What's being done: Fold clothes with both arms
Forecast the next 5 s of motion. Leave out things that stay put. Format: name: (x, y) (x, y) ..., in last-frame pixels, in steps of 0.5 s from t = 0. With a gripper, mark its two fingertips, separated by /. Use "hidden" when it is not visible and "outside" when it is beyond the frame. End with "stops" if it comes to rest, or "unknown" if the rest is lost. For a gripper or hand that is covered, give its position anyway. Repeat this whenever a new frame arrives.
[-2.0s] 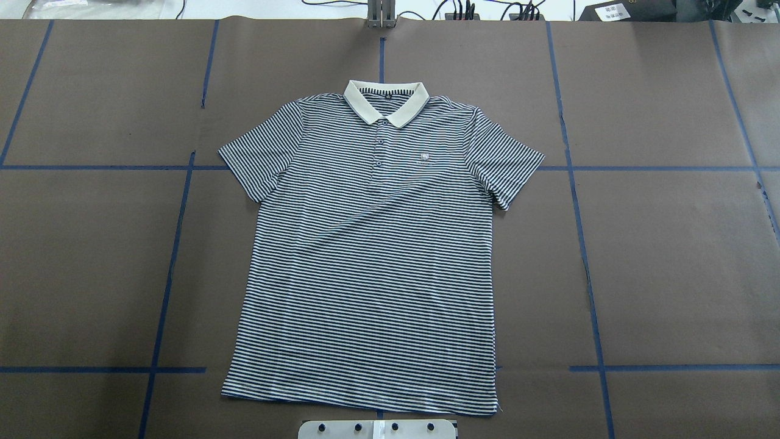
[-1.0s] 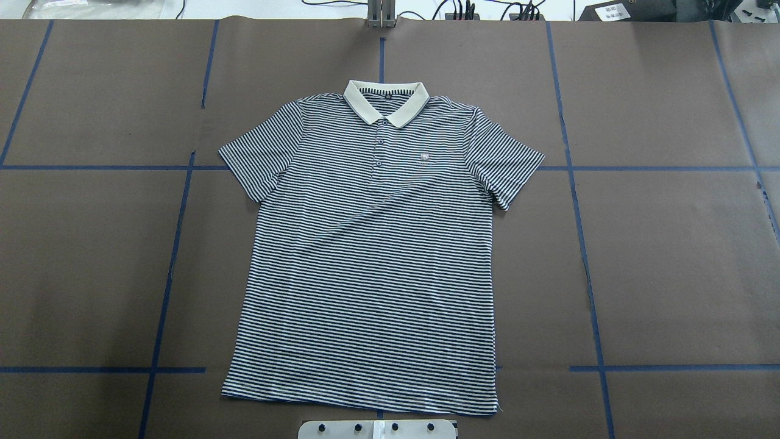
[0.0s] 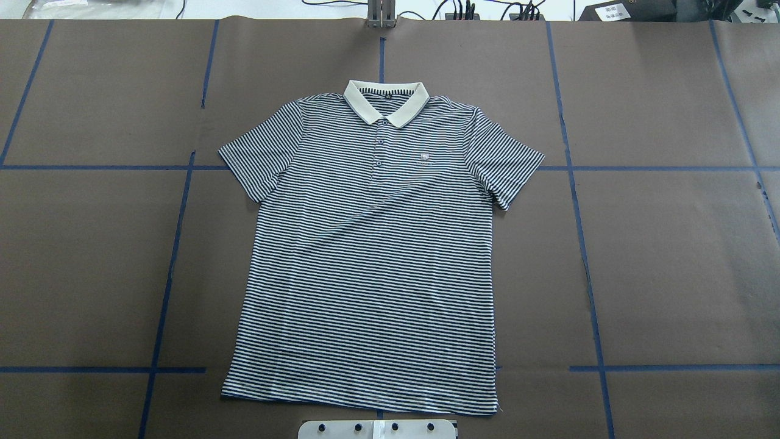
robot's right gripper: outside (665, 91)/(705, 97) (551, 119)/(588, 121) (525, 142)/(556, 143) (527, 153)/(553, 154) (526, 158)/(551, 158) (527, 159)/(546, 159) (529, 155)/(530, 155) (502, 136)/(503, 136) (436, 134)/(437, 134) (416, 135)/(417, 135)

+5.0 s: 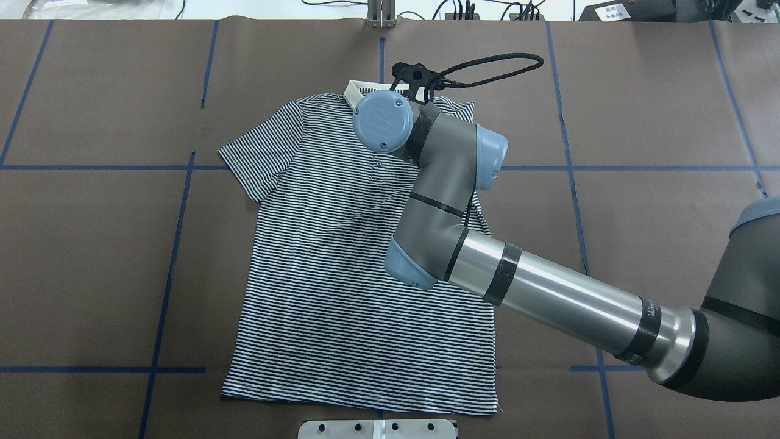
robot's left gripper: outside outside outside (17, 44)/(55, 65) (154, 74)/(194, 86) (214, 127)/(245, 126) (219, 142)/(244, 140) (218, 145)/(242, 145) (221, 144)/(241, 145) (234, 142)/(234, 142) (256, 130)/(257, 130)
robot's right gripper: (416, 134)/(417, 135) (403, 128)/(429, 137) (406, 111)/(450, 118) (496, 86)/(544, 85) (624, 79)/(668, 72) (670, 95)/(712, 88) stops

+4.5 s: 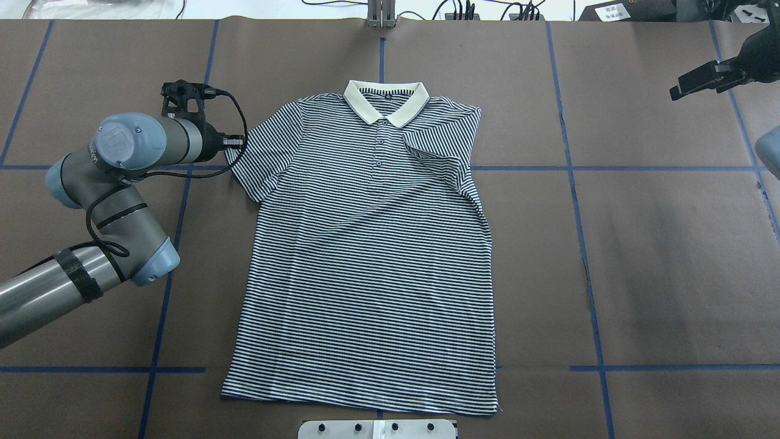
robot's left gripper: (234, 142)/(235, 142) (259, 128)/(260, 128) (319, 124)/(320, 124) (334, 131)/(351, 130) (314, 138)/(357, 140) (284, 155)/(330, 159) (272, 206)/(318, 213) (241, 280)/(286, 285) (230, 344)/(266, 346) (216, 370)/(249, 372) (220, 389)/(248, 391)
robot's right gripper: (672, 95)/(714, 89) (673, 96)/(715, 90) (674, 97)/(715, 90) (673, 96)/(715, 89) (657, 99)/(700, 98) (599, 160)/(644, 168) (520, 255)/(566, 268) (487, 337)/(533, 351) (479, 358)/(527, 372) (478, 362)/(526, 375) (477, 364)/(525, 377)

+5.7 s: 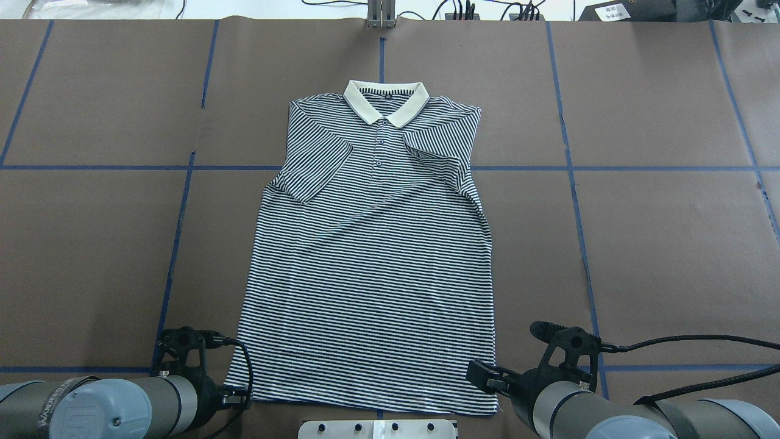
robot's left gripper: (221, 391)/(248, 392) (221, 391)/(247, 392) (226, 391)/(243, 391) (236, 391)/(237, 391) (237, 391)/(238, 391) (238, 391)/(238, 391) (237, 391)/(238, 391) (237, 391)/(238, 391) (238, 391)/(239, 391) (240, 390)/(241, 390) (234, 397)/(236, 397)
robot's right gripper: (476, 365)/(525, 378) (476, 365)/(525, 378) (476, 365)/(525, 378) (469, 375)/(515, 389) (464, 391)/(494, 403) (468, 395)/(498, 407) (470, 398)/(500, 409) (474, 399)/(494, 407) (482, 401)/(482, 401) (487, 388)/(488, 388) (509, 391)/(509, 391)

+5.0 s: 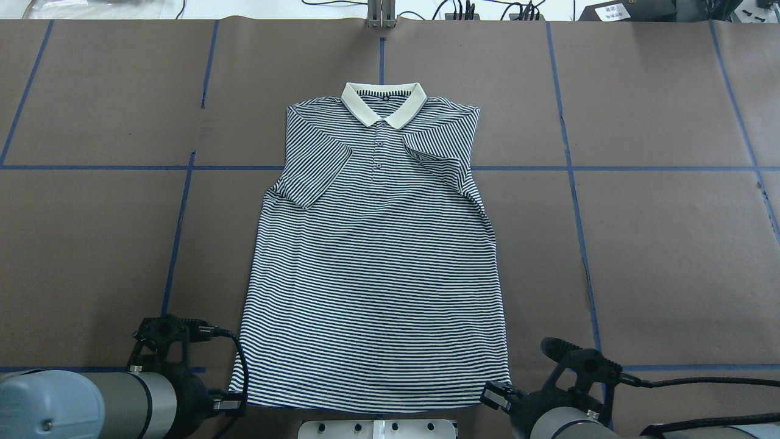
striped polo shirt: (377, 260) (383, 281) (384, 252) (383, 208) (383, 202) stops
robot's left gripper: (236, 396)/(237, 396) (229, 385)/(230, 385) (239, 295)/(240, 295) (250, 202)/(251, 202) (263, 166)/(264, 166) (267, 139)/(268, 139) (266, 137)/(267, 137) (263, 140)/(266, 141) (247, 137)/(276, 145) (228, 168)/(271, 181) (234, 226)/(273, 231)
robot's right gripper: (506, 390)/(506, 390) (554, 388)/(554, 389) (537, 321)/(537, 321) (521, 211)/(521, 212) (497, 150)/(498, 150) (493, 128)/(493, 128) (494, 131)/(494, 131) (495, 134)/(496, 135) (491, 122)/(516, 130) (511, 116)/(555, 126) (520, 117)/(563, 127)

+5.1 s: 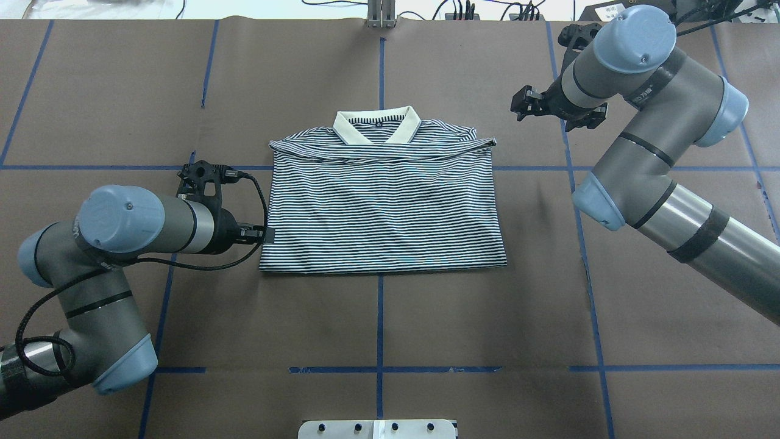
striped polo shirt: (383, 196) (383, 196) (383, 196) (383, 196) (372, 194) (352, 186) (329, 171) (306, 154) stops
robot's left gripper: (240, 233)/(274, 236) (258, 252)/(275, 252) (261, 259)/(277, 259) (269, 261)/(270, 261) (251, 237)/(252, 237) (213, 166)/(214, 166) (213, 93)/(214, 93) (190, 79)/(198, 82) (187, 76)/(220, 88) stops
robot's right gripper: (520, 117)/(564, 127) (521, 117)/(564, 127) (520, 117)/(564, 127) (520, 117)/(564, 127) (521, 118)/(564, 128) (521, 118)/(564, 128) (521, 118)/(564, 128) (515, 119)/(559, 130) (460, 110)/(495, 125) (410, 112)/(429, 124) (389, 119)/(405, 130)

